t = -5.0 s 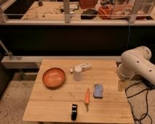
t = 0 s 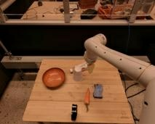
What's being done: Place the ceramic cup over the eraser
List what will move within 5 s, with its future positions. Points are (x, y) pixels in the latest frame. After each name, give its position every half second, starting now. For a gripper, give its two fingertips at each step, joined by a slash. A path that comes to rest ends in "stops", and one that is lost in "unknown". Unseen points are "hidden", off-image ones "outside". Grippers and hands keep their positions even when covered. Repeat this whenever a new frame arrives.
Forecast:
robot's right gripper: (90, 72)/(83, 58) (87, 71)/(79, 59) (83, 72)/(74, 60) (81, 73)/(72, 62) (80, 75)/(71, 64) (79, 76)/(70, 66) (79, 76)/(70, 67) (77, 75)/(71, 69) (74, 72)/(73, 71) (74, 71)/(73, 71) (77, 74)/(71, 69)

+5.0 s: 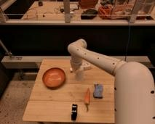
robot's right gripper: (77, 74)/(71, 69) (77, 74)/(72, 69) (78, 74)/(72, 69) (79, 75)/(71, 67) (78, 74)/(72, 69) (76, 72)/(74, 70) (78, 73)/(73, 69) (81, 75)/(70, 66) (79, 74)/(72, 68) (80, 75)/(71, 68) (78, 73)/(73, 69)

